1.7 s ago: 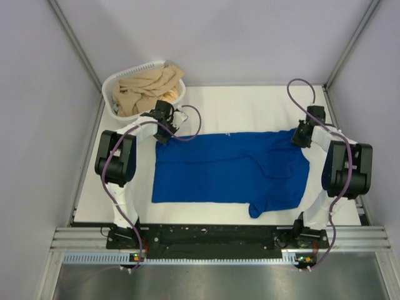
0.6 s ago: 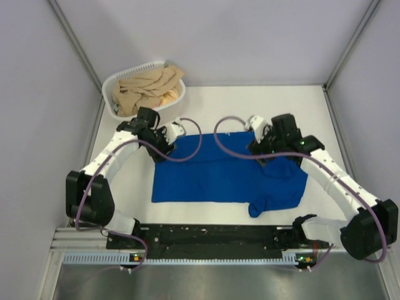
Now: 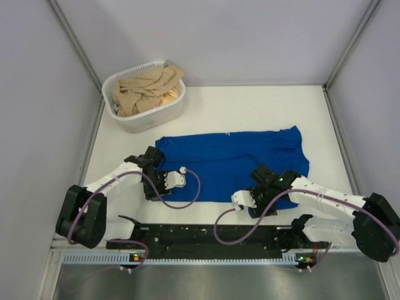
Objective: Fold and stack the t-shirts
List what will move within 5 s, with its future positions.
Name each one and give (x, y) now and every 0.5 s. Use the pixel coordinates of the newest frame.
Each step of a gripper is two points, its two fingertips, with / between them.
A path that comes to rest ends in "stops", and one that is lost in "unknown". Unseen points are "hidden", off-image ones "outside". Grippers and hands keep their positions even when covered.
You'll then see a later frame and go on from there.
blue t-shirt: (233, 169) (232, 162) (231, 157) stops
robot's left gripper: (156, 190)/(157, 199) (156, 178)/(156, 178) (158, 167)/(158, 167) (158, 167)/(158, 167) (158, 167)/(158, 167) (158, 167)/(158, 167) (158, 166)/(158, 166) (155, 170)/(155, 170) (152, 176)/(152, 176) (150, 172)/(153, 175) (151, 161)/(155, 165)
robot's right gripper: (263, 214)/(259, 200) (262, 193)/(261, 192) (263, 158)/(262, 153) (265, 146)/(270, 134) (259, 177)/(261, 169) (262, 174)/(266, 162) (262, 171)/(263, 167) (275, 155)/(275, 154) (284, 134)/(284, 134) (281, 135)/(289, 125) (254, 126)/(265, 123)

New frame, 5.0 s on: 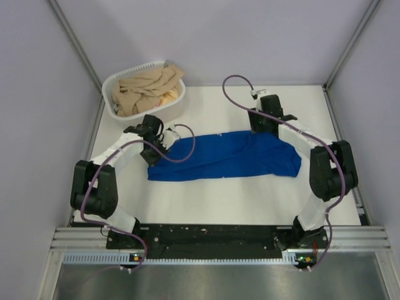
blue t-shirt: (229, 156) (229, 156) (229, 155) (229, 154) (229, 152) (229, 152) (226, 151) (224, 147) stops
robot's left gripper: (152, 161)/(155, 165) (155, 169)/(157, 173) (152, 169)/(152, 169) (152, 161)/(152, 161) (147, 160)/(151, 165) (150, 153)/(154, 159) (150, 168)/(154, 174) (153, 176)/(157, 185) (152, 151)/(157, 158) (157, 163)/(160, 169) (179, 180)/(178, 191)
robot's right gripper: (253, 128)/(264, 125) (250, 137)/(257, 136) (247, 137)/(254, 136) (254, 136)/(254, 136) (246, 132)/(254, 131) (293, 138)/(307, 144) (297, 164)/(297, 164) (296, 131)/(297, 132) (292, 123)/(293, 124) (273, 122)/(273, 122) (252, 100)/(261, 101)

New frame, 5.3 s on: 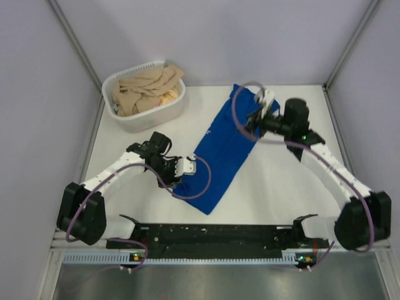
blue t-shirt: (227, 148) (227, 148) (231, 148) (239, 148) (242, 148) (243, 143) (243, 134) (242, 129) stops
robot's left gripper: (176, 177)/(175, 188) (174, 172)/(175, 182) (175, 174)/(176, 185) (200, 194)/(196, 207) (210, 203)/(206, 212) (212, 191)/(212, 191) (218, 143)/(218, 143) (218, 134)/(218, 134) (213, 116)/(219, 124) (216, 139)/(216, 151) (214, 148)/(214, 157)
robot's right gripper: (237, 128)/(246, 118) (211, 216)/(204, 202) (207, 207)/(207, 207) (240, 218)/(239, 217) (246, 220)/(245, 219) (249, 202)/(249, 201) (253, 150)/(253, 149) (256, 138)/(256, 138) (262, 131)/(264, 127) (245, 157)/(250, 138) (247, 169)/(249, 156)

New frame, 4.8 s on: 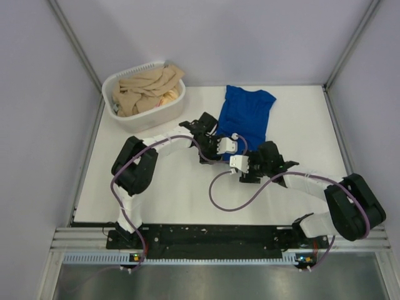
blue t-shirt: (242, 127) (243, 126) (238, 150) (227, 169) (229, 164) (228, 160) (228, 159) (228, 155) (253, 135) (288, 112) (304, 106)
robot's left gripper: (214, 152)/(213, 164) (216, 153)/(216, 153) (200, 171)/(200, 171) (203, 153)/(203, 153) (212, 132)/(212, 132) (200, 121)/(205, 129) (191, 125)/(198, 135) (175, 130)/(183, 138) (165, 130)/(174, 138) (160, 130)/(169, 138) (156, 129)/(166, 137)
robot's right gripper: (246, 175)/(248, 158) (251, 164)/(251, 164) (246, 181)/(245, 180) (250, 169)/(250, 168) (254, 148)/(255, 148) (257, 142)/(266, 138) (249, 150)/(265, 155) (249, 147)/(250, 147) (270, 124)/(271, 124) (307, 103)/(307, 103) (323, 98)/(323, 97)

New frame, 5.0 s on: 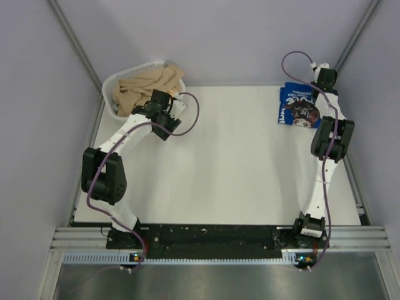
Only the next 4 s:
robot's left gripper: (156, 129)/(166, 137) (157, 130)/(166, 138) (158, 131)/(167, 140) (158, 131)/(167, 139) (157, 132)/(167, 141) (148, 151)/(162, 156) (143, 141)/(162, 146) (143, 139)/(162, 144) unknown
robot's right gripper: (324, 97)/(325, 97) (309, 94)/(330, 89) (280, 104)/(291, 100) (285, 123)/(288, 121) (270, 123)/(290, 116) (270, 140)/(292, 138) (274, 139)/(296, 138) (274, 139)/(297, 138) unknown

